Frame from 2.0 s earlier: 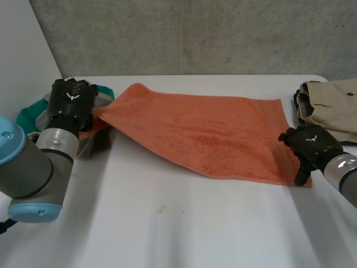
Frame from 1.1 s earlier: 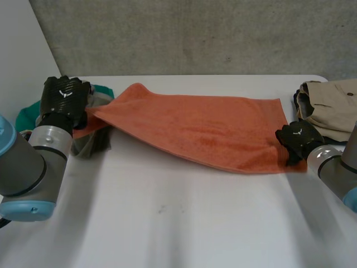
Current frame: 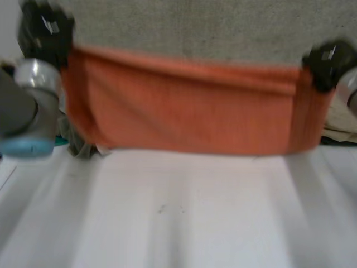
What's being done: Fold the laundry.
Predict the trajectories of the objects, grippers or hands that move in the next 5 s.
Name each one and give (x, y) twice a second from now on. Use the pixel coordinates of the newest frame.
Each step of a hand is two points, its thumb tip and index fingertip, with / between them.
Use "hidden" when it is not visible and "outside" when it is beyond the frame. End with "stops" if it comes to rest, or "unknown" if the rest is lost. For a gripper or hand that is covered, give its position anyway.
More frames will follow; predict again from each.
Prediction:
orange towel: (192, 105) (177, 68) (201, 170) (212, 164) (214, 162) (217, 161) (219, 161) (220, 160) (221, 159) (226, 160) (240, 161)
left black robot hand: (65, 58)/(73, 42) (67, 74)/(73, 58) (68, 208)/(83, 192) (103, 147)/(112, 132) (110, 144)/(120, 124) (118, 141)/(127, 115) (119, 139)/(129, 110) (118, 139)/(130, 108) (118, 141)/(131, 107) (115, 144)/(130, 105) (114, 143)/(130, 101)
right black robot hand: (317, 85)/(305, 65) (298, 81)/(289, 62) (332, 202)/(313, 182) (319, 161)/(306, 143) (315, 162)/(299, 137) (310, 163)/(292, 130) (310, 154)/(293, 114) (302, 139)/(291, 97) (298, 145)/(289, 104) (314, 166)/(300, 123) outside

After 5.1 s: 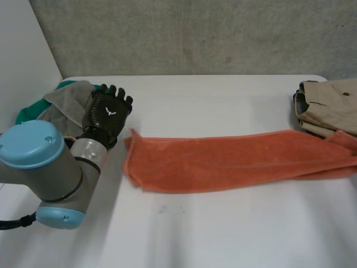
orange towel: (243, 161) (225, 162) (208, 162) (193, 163) (191, 165) (191, 165) (204, 164) (196, 166) (191, 168) stops
left black robot hand: (114, 142)/(130, 100) (128, 144)/(145, 99) (142, 146)/(159, 97) (155, 161)/(172, 118) (145, 178)/(159, 150) (137, 179)/(150, 153) (122, 172)/(136, 131) (111, 156)/(123, 104) (164, 146)/(177, 94) (172, 148)/(192, 97) (165, 154)/(195, 102)
right black robot hand: outside outside outside (244, 183)/(229, 139) (246, 194)/(236, 152) (246, 185)/(238, 155) (258, 160)/(245, 135) (194, 170)/(175, 141) (223, 156)/(213, 110) (227, 163)/(216, 114) (214, 180)/(200, 130)

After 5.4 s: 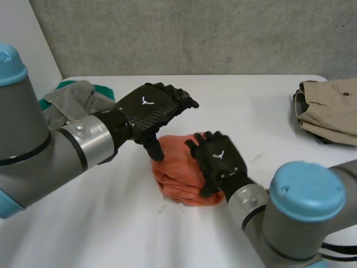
orange towel: (190, 169) (188, 162) (216, 123) (232, 99) (298, 81) (343, 80) (346, 93) (345, 96) stops
grey towel: (80, 117) (80, 117) (80, 117) (80, 117) (80, 117) (80, 117) (80, 117) (80, 117) (81, 117) (83, 118) (166, 159)
left black robot hand: (159, 158)/(196, 106) (159, 162)/(198, 111) (153, 150)/(191, 93) (150, 142)/(186, 83) (150, 142)/(186, 83) (154, 144)/(190, 84) (148, 136)/(181, 75) (92, 91)/(105, 31) (67, 79)/(68, 31) (85, 114)/(89, 98) (192, 151)/(204, 95)
right black robot hand: (204, 193)/(188, 143) (196, 181)/(184, 149) (216, 126)/(205, 99) (233, 97)/(222, 70) (308, 82)/(300, 55) outside outside outside (281, 93)/(285, 37) (262, 171)/(244, 124) (281, 147)/(274, 98)

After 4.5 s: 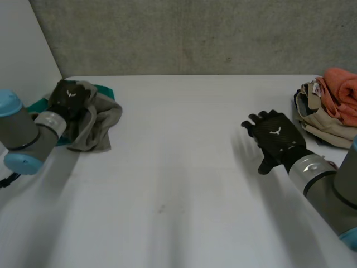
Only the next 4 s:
grey towel: (83, 118) (166, 159) (165, 159) (165, 160) (164, 160) (172, 153) (181, 147) (183, 147) (180, 151)
left black robot hand: (85, 114)/(89, 98) (192, 151)/(204, 95) (178, 148)/(190, 104) (165, 145)/(176, 113) (152, 142)/(162, 122) (134, 121)/(143, 102) (115, 99)/(123, 83) (104, 93)/(111, 78) (96, 97)/(103, 81)
right black robot hand: (262, 171)/(244, 124) (281, 147)/(274, 98) (269, 165)/(260, 116) (257, 183)/(246, 134) (245, 200)/(231, 152) (234, 172)/(219, 130) (224, 143)/(207, 108) (232, 145)/(216, 112) (251, 167)/(238, 133)

